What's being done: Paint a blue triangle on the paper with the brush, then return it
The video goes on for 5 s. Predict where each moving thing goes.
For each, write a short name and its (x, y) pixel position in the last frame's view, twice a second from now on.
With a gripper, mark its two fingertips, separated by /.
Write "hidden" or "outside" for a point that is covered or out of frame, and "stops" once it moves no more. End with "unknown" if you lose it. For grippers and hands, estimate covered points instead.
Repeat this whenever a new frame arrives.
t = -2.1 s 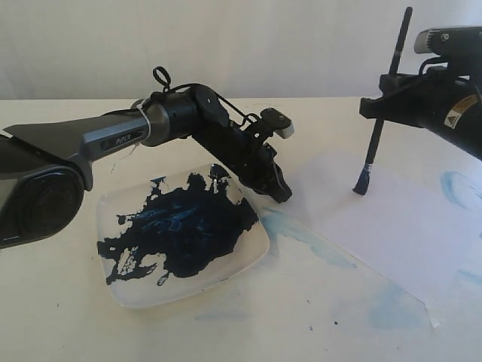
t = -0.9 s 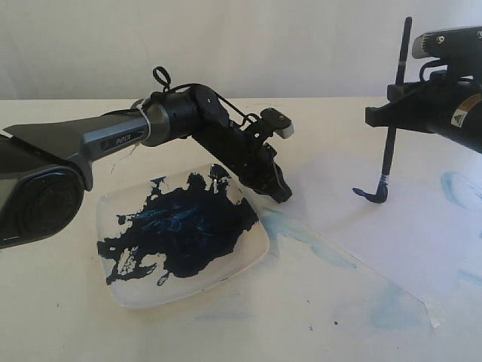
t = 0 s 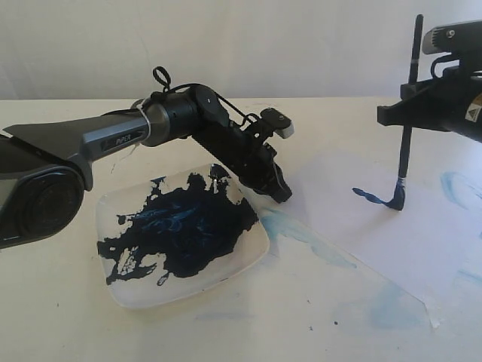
black paintbrush: (409, 112) (419, 112) (413, 87) (388, 85) (387, 92) (391, 98) (394, 103) (399, 109) (412, 110) (420, 93) (415, 81)
robot's right gripper: (403, 93)/(412, 91) (414, 90)/(423, 88) (414, 50)/(423, 49) (387, 65)/(396, 65) (385, 73)/(393, 72) (386, 80)/(395, 79) (388, 87)/(396, 86) (397, 91)/(405, 89) (407, 93)/(416, 91) (417, 74)/(427, 71) (410, 51)/(417, 47)

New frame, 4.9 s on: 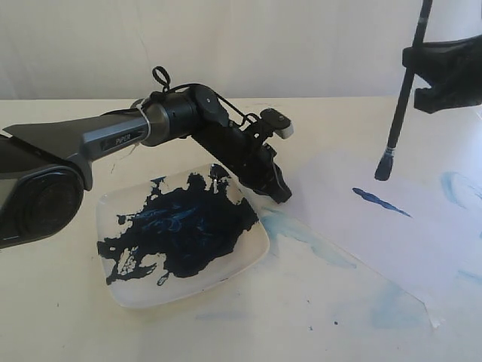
black paintbrush: (409, 76) (438, 101) (430, 109) (421, 115) (420, 119) (419, 120) (419, 121) (416, 122) (413, 123) (396, 125) (368, 130)
robot's right gripper: (406, 54)/(413, 50) (430, 85)/(435, 82) (416, 95)/(422, 91) (416, 96)/(421, 91) (413, 103)/(418, 98) (412, 104)/(417, 99) (413, 105)/(418, 100) (413, 106)/(417, 101) (408, 109)/(412, 104) (389, 110)/(393, 105) (358, 118)/(361, 112)

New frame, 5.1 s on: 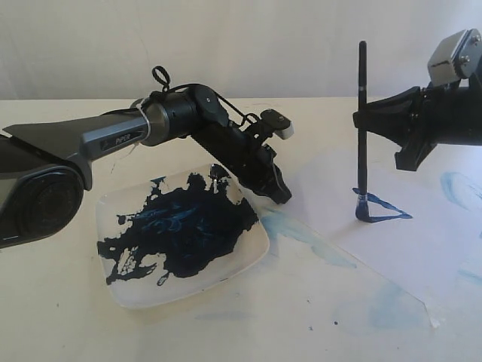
black paintbrush: (362, 131) (343, 133) (337, 130) (347, 107) (389, 81) (421, 93) (401, 97) (402, 114) (415, 130) (422, 136) (426, 137)
robot's right gripper: (352, 119)/(355, 113) (333, 121)/(336, 115) (329, 118)/(333, 112) (336, 83)/(340, 77) (395, 36)/(402, 36) (423, 59)/(432, 61) (400, 55)/(408, 58) (417, 86)/(425, 91) (436, 103)/(443, 108) (437, 109)/(445, 114) (438, 108)/(446, 113)

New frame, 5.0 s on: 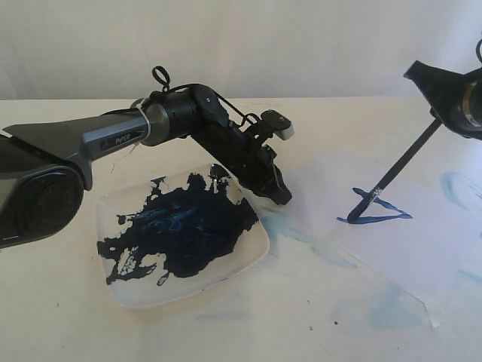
black paintbrush: (426, 137) (426, 137) (426, 136) (427, 136) (428, 131) (432, 121) (430, 117) (431, 114) (427, 109) (423, 106) (417, 102)
robot's right gripper: (438, 108)/(446, 113) (439, 108)/(447, 113) (438, 115)/(445, 120) (444, 109)/(452, 114) (443, 104)/(450, 109) (446, 92)/(454, 97) (439, 93)/(447, 98) (443, 89)/(451, 94) (435, 78)/(442, 83) (429, 74)/(438, 77) (425, 72)/(434, 75)

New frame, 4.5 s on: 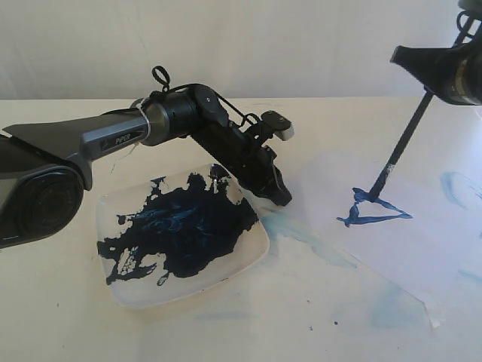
black paintbrush: (423, 106) (417, 102) (411, 103) (407, 107) (404, 108) (399, 110) (396, 113) (393, 118) (392, 122) (391, 127) (396, 129)
robot's right gripper: (426, 74)/(435, 77) (424, 71)/(432, 74) (420, 71)/(428, 73) (415, 78)/(424, 81) (410, 79)/(419, 82) (406, 81)/(414, 84) (404, 89)/(412, 92) (396, 90)/(403, 93) (389, 98)/(397, 101) (388, 99)/(396, 102) (407, 101)/(415, 104)

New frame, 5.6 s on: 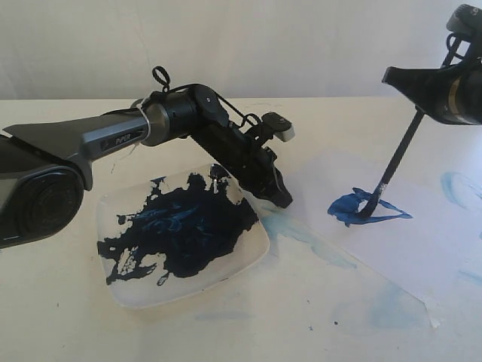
black paintbrush: (413, 127) (425, 105) (439, 84) (427, 64) (359, 68) (285, 86) (258, 132) (251, 166) (245, 179) (242, 190) (240, 198)
robot's left gripper: (300, 163)/(302, 164) (300, 163)/(302, 164) (303, 130)/(304, 131) (175, 34)/(177, 34) outside outside outside stops
robot's right gripper: (421, 95)/(430, 98) (436, 68)/(445, 72) (452, 36)/(461, 39) outside outside (311, 33)/(315, 41) (293, 119)/(296, 125) (271, 143)/(274, 149) (260, 163)/(263, 169) (260, 176)/(262, 183) (262, 179)/(264, 186)

